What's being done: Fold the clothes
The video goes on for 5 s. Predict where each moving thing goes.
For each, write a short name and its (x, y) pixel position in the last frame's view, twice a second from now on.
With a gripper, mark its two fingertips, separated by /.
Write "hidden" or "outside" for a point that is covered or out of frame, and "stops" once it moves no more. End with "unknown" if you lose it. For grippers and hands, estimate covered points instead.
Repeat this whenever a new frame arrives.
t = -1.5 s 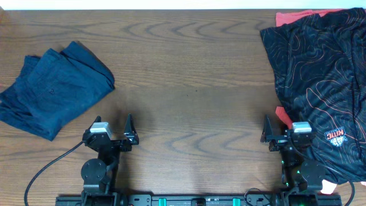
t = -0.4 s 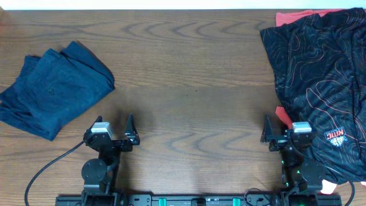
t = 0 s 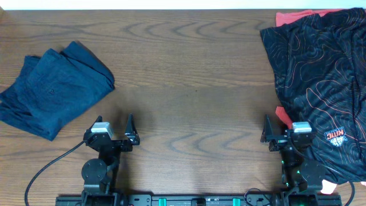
black patterned jersey: (326, 89) (326, 89) (326, 89) (326, 89) (326, 89) (325, 88) (297, 86) (269, 84) stops
robot's left gripper: (102, 117)/(131, 116) (102, 117)/(131, 116) (101, 117)/(131, 115) (104, 113)/(133, 110) (105, 113)/(134, 110) (105, 113)/(134, 110) (105, 113)/(134, 110) (104, 111)/(134, 108) (129, 110)/(154, 109) (180, 118)/(202, 122) (201, 121)/(202, 121)
robot's right gripper: (267, 115)/(299, 113) (267, 115)/(299, 113) (276, 109)/(309, 110) (277, 106)/(305, 107) (287, 111)/(299, 112) (290, 108)/(290, 108) (245, 87)/(245, 87) (177, 80)/(186, 74) (247, 82)/(275, 83) (280, 93)/(310, 102) (280, 95)/(309, 104)

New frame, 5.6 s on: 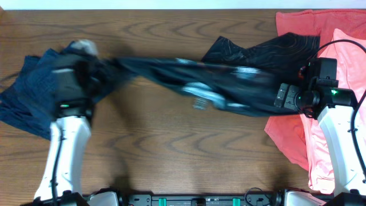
black patterned jersey: (237, 76) (211, 75) (193, 76) (193, 76) (192, 76) (190, 77) (181, 86) (173, 93) stops
robot's left gripper: (109, 58)/(109, 58) (120, 98)/(141, 87) (184, 120)/(205, 113) (210, 114)/(229, 104) (205, 104)/(216, 97) (207, 98)/(207, 98) (145, 123)/(146, 123) (106, 130)/(107, 129) (109, 134)/(109, 134) (109, 136)/(110, 136) (114, 127)/(115, 126)
robot's right gripper: (280, 97)/(309, 105) (279, 99)/(309, 107) (279, 100)/(309, 109) (278, 102)/(308, 110) (278, 103)/(308, 112) (277, 105)/(307, 114) (278, 106)/(303, 113) (260, 112)/(282, 117) (239, 129)/(257, 136) (246, 130)/(246, 130) (292, 90)/(292, 90)

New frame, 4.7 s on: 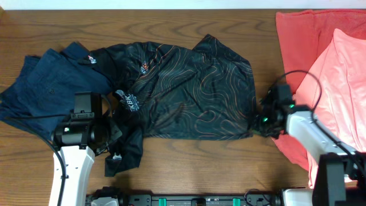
black patterned jersey: (173, 94) (172, 93) (184, 89) (198, 72) (193, 37) (192, 37) (203, 88) (200, 91) stops
robot's left gripper: (110, 137)/(110, 136) (111, 121)/(112, 121) (88, 80)/(89, 80) (92, 34)/(93, 34) outside (104, 48)/(104, 48) (123, 123)/(124, 122) (121, 107)/(121, 107) (126, 89)/(127, 89) (115, 110)/(132, 103) (120, 124)/(136, 117)
robot's right gripper: (251, 128)/(251, 128) (298, 92)/(298, 92) (335, 59)/(335, 59) (327, 33)/(327, 33) outside (330, 43)/(330, 43) (310, 113)/(310, 113) (305, 98)/(305, 98) (289, 79)/(290, 79) (284, 89)/(297, 93) (287, 109)/(299, 112)

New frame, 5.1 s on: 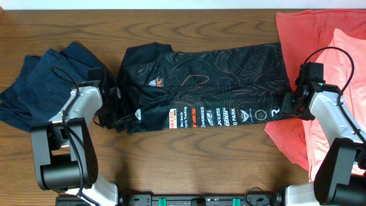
black patterned jersey: (200, 89) (186, 98) (186, 98) (186, 98) (186, 98) (186, 97) (188, 100) (189, 103) (190, 108) (189, 112) (188, 115)
robot's left gripper: (122, 123)/(132, 119) (107, 140)/(114, 137) (102, 72)/(126, 66) (118, 61)/(138, 58) (131, 63)/(131, 63) (124, 56)/(125, 56) (125, 68)/(126, 68) (126, 75)/(126, 75) (125, 105)/(126, 105) (114, 122)/(124, 119) (114, 120)/(126, 116)
robot's right gripper: (288, 109)/(298, 112) (287, 111)/(299, 115) (278, 93)/(293, 96) (275, 96)/(290, 99) (274, 93)/(286, 96) (273, 62)/(287, 64) (255, 50)/(272, 52) (260, 50)/(260, 50) (284, 64)/(284, 64) (287, 98)/(292, 98) (276, 95)/(291, 96)

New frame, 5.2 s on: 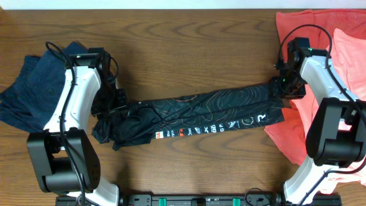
black patterned jersey: (188, 116) (188, 116) (193, 115) (192, 115) (192, 115) (192, 115) (193, 115) (191, 115) (181, 113) (172, 112) (183, 113)
robot's left gripper: (113, 118)/(126, 115) (117, 123)/(132, 119) (117, 123)/(131, 119) (117, 123)/(131, 119) (117, 123)/(132, 119) (115, 125)/(136, 119) (131, 124)/(147, 118) (144, 125)/(149, 123) (125, 116)/(125, 115) (149, 96)/(150, 96) (200, 111)/(201, 111)
robot's right gripper: (270, 98)/(286, 98) (261, 104)/(275, 103) (279, 97)/(279, 97) (270, 90)/(270, 90) (215, 107)/(230, 101) (233, 102)/(250, 98) (237, 101)/(255, 98) (237, 102)/(255, 98) (255, 98)/(273, 97) (269, 99)/(287, 99) (269, 100)/(287, 100)

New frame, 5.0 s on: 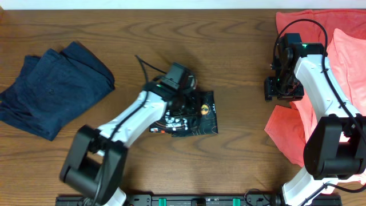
black patterned jersey: (183, 113) (193, 114) (194, 114) (195, 114) (154, 100) (85, 78) (68, 78) (65, 79) stops
robot's left gripper: (200, 111)/(201, 111) (207, 104)/(219, 104) (152, 100)/(170, 93) (164, 102)/(177, 99) (150, 88)/(151, 88) (53, 65)/(54, 64) (22, 86)/(43, 67) (107, 88)/(132, 81) (103, 113)/(131, 106) (91, 139)/(125, 139) (90, 145)/(125, 146)
robot's right gripper: (269, 100)/(287, 100) (258, 99)/(275, 99) (223, 101)/(237, 97) (222, 102)/(236, 98) (224, 102)/(238, 99) (227, 101)/(240, 98) (225, 96)/(242, 93) (258, 91)/(278, 97) (281, 91)/(306, 96) (302, 132)/(346, 134) (295, 161)/(337, 164)

